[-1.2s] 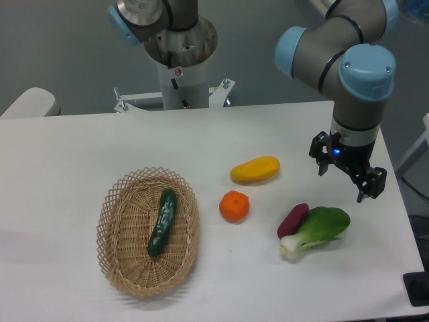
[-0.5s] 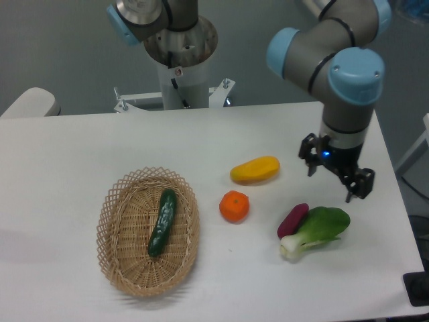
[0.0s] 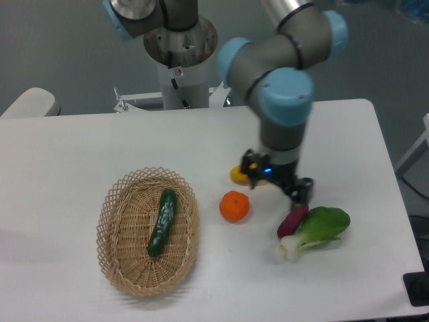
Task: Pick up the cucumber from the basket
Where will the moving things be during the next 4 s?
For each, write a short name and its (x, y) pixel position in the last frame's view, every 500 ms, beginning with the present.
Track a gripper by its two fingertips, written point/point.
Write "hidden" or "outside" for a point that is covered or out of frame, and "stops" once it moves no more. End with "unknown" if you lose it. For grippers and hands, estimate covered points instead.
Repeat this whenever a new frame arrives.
dark green cucumber: (162, 223) (162, 223) (162, 223) (162, 223) (163, 223) (163, 227) (192, 224) (244, 211) (297, 198)
gripper: (296, 206)/(260, 186) (227, 213)/(188, 203) (190, 217)/(155, 207) (181, 223)/(147, 213) (176, 226)/(149, 217) (167, 226)/(160, 224) (169, 237)/(162, 235) (220, 235)/(212, 232) (299, 209)/(291, 205)

